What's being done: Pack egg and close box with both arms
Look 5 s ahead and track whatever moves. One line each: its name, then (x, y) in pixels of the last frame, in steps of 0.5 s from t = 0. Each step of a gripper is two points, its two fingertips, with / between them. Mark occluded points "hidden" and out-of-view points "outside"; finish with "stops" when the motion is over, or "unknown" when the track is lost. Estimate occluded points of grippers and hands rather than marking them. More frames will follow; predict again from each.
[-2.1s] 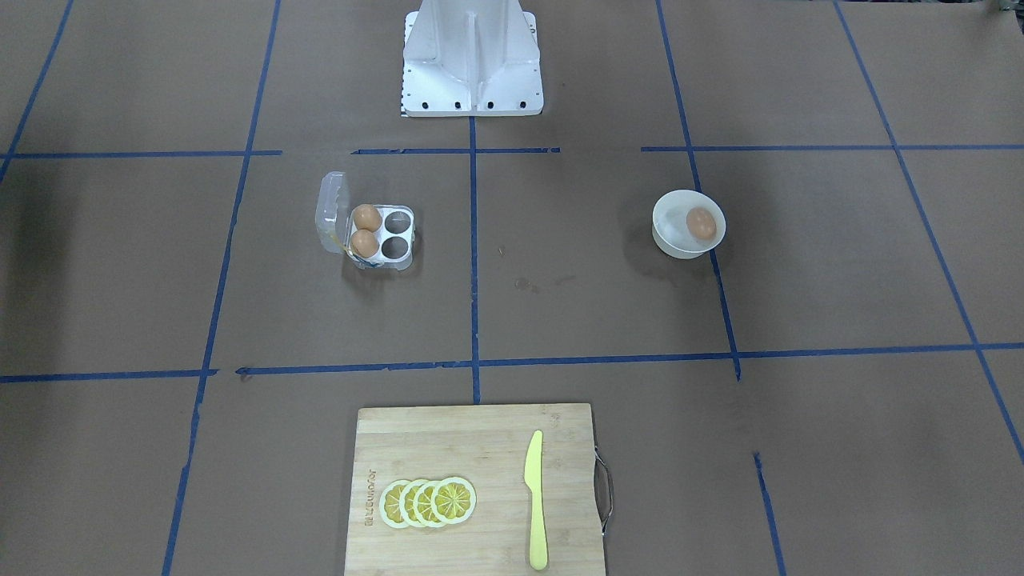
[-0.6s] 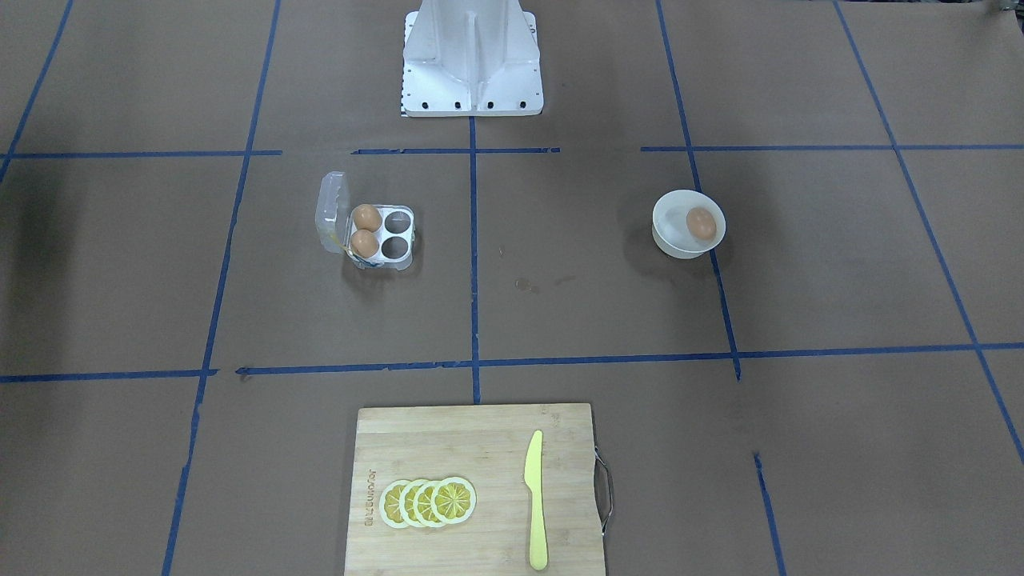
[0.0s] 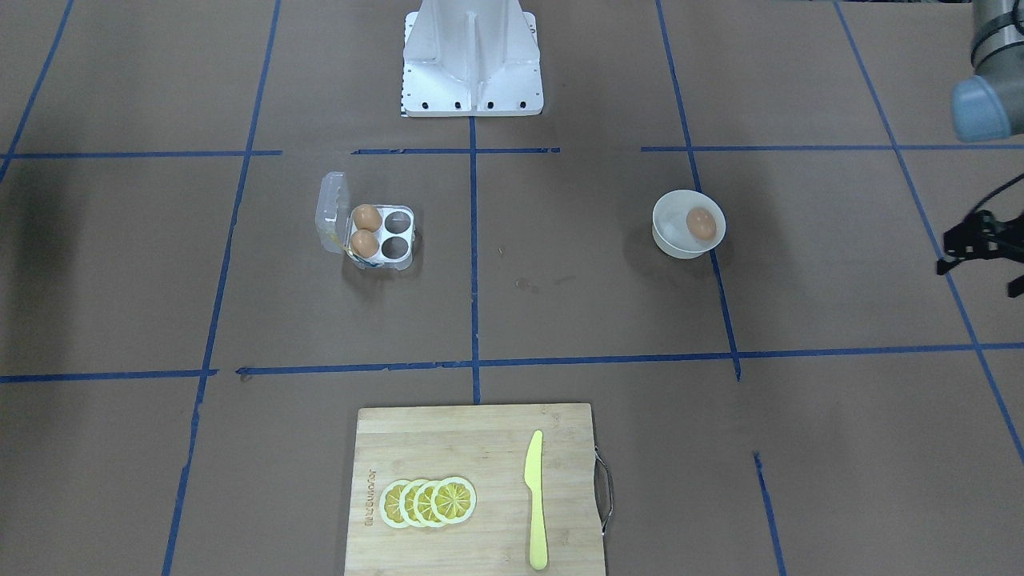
robot's left gripper: (1008, 291)/(941, 270) (833, 256)/(774, 244) (736, 222)/(682, 224) (717, 214)/(664, 222) (717, 218)/(671, 226) (719, 222)/(676, 230) (717, 223)/(677, 230) (716, 223)/(678, 230) (713, 225)/(682, 231) (708, 221)/(683, 226) (685, 219)/(657, 223)

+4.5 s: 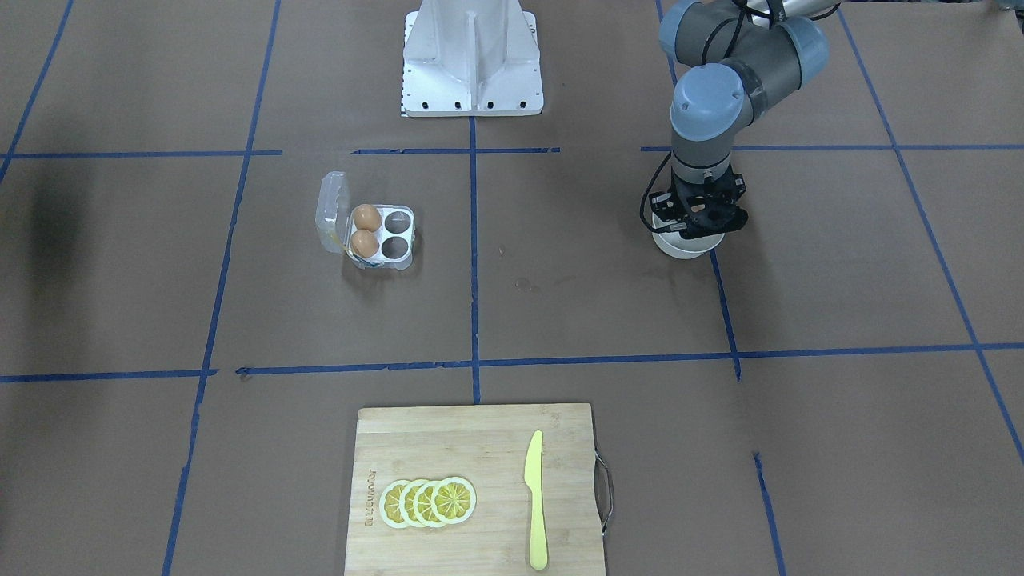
brown egg: hidden hidden (578, 222) (481, 216) (428, 212) (404, 211) (389, 211) (392, 214) stops
robot's left gripper: (707, 220)/(682, 225) (680, 218)/(653, 223) (590, 223)/(561, 222) (489, 221)/(460, 212) (422, 215)/(395, 203) (403, 215)/(377, 203) (402, 216)/(375, 205) (411, 218)/(367, 197) (420, 222)/(369, 199) (529, 260)/(478, 239) (666, 305)/(611, 279)
robot's right gripper: outside outside outside outside outside outside outside outside outside (93, 269)/(29, 284) (226, 273)/(194, 278)

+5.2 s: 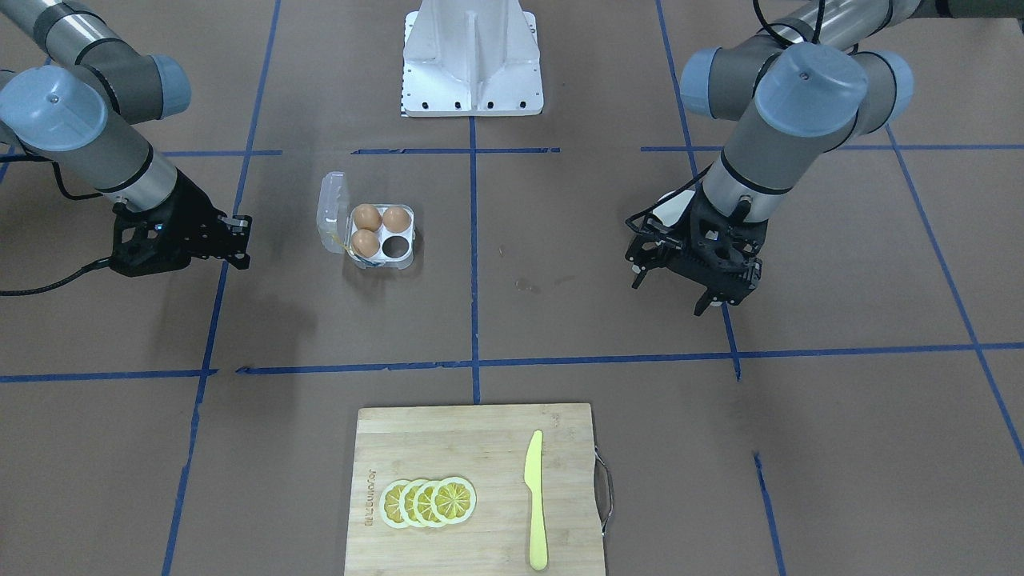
robot's left gripper: (694, 312)/(637, 286) (705, 316)/(648, 290) (758, 332)/(697, 304) (906, 343)/(832, 316) outside/(1009, 303) outside outside outside outside outside outside
robot's right gripper: (248, 267)/(239, 268) (314, 247)/(314, 247) (375, 220)/(375, 220) (192, 273)/(191, 273) outside outside outside outside outside outside outside

